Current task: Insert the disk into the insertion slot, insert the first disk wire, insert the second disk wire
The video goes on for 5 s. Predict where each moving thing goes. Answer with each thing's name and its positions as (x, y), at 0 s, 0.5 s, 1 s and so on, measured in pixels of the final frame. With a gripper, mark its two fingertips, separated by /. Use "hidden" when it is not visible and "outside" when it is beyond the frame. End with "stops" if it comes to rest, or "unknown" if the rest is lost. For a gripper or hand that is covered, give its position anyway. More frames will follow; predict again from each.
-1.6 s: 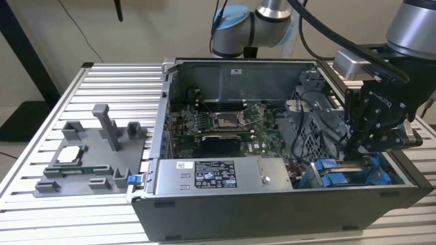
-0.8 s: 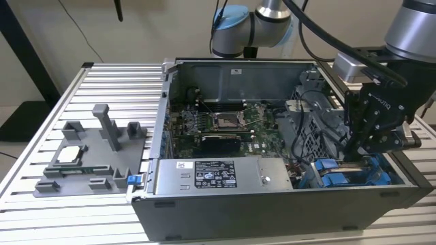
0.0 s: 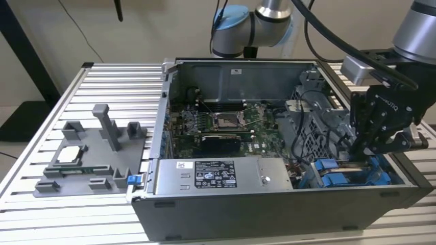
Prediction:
gripper: (357, 156)/(357, 156) (361, 157)/(361, 157) (360, 155)/(360, 155) (361, 154)/(361, 154) (361, 156)/(361, 156) (361, 156)/(361, 156) (359, 157)/(359, 157) (357, 160)/(357, 160) (350, 133)/(379, 171) (355, 125)/(386, 163) (355, 118)/(386, 155)

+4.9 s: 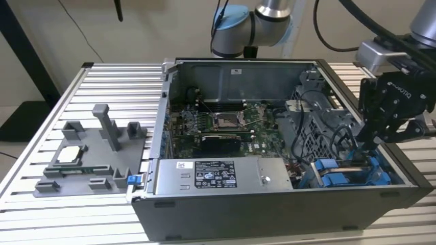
black disk power cable: (347, 137) (349, 136) (350, 135) (352, 135) (354, 135) (355, 135) stops
gripper: (355, 120)/(386, 156) (355, 112)/(387, 148) (358, 108)/(388, 144) (365, 106)/(396, 142) (370, 107)/(402, 143) (375, 108)/(408, 145) (373, 103)/(403, 141) (375, 106)/(406, 145) (385, 131)/(385, 131) stops

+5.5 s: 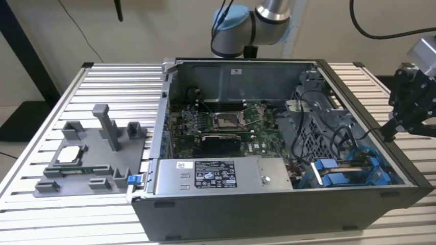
black disk power cable: (357, 138) (357, 138) (357, 138) (357, 138) (356, 137) (356, 137) (354, 135) (350, 132) (346, 131) (343, 132) (341, 133)
gripper: (387, 132)/(387, 132) (383, 110)/(413, 153) (387, 111)/(417, 154) (387, 112)/(415, 155) (393, 135)/(393, 135) (392, 134)/(392, 134) (390, 131)/(390, 131) (384, 129)/(384, 129) (375, 128)/(375, 128) (361, 128)/(361, 128) (350, 130)/(350, 130)

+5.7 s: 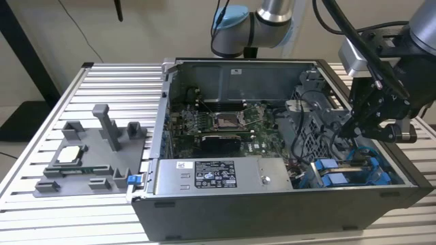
gripper: (348, 133)/(348, 133) (347, 134)/(347, 134) (349, 138)/(349, 138) (351, 144)/(351, 144) (353, 148)/(353, 148) (356, 151)/(356, 151) (356, 154)/(356, 154) stops

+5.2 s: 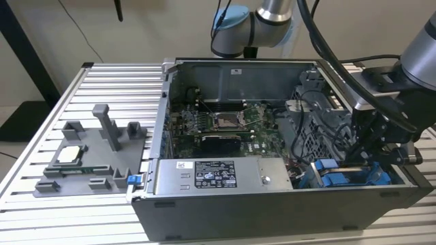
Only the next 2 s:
gripper: (355, 156)/(355, 156) (354, 157)/(354, 157) (353, 159)/(353, 159) (348, 130)/(374, 173) (353, 122)/(381, 165)

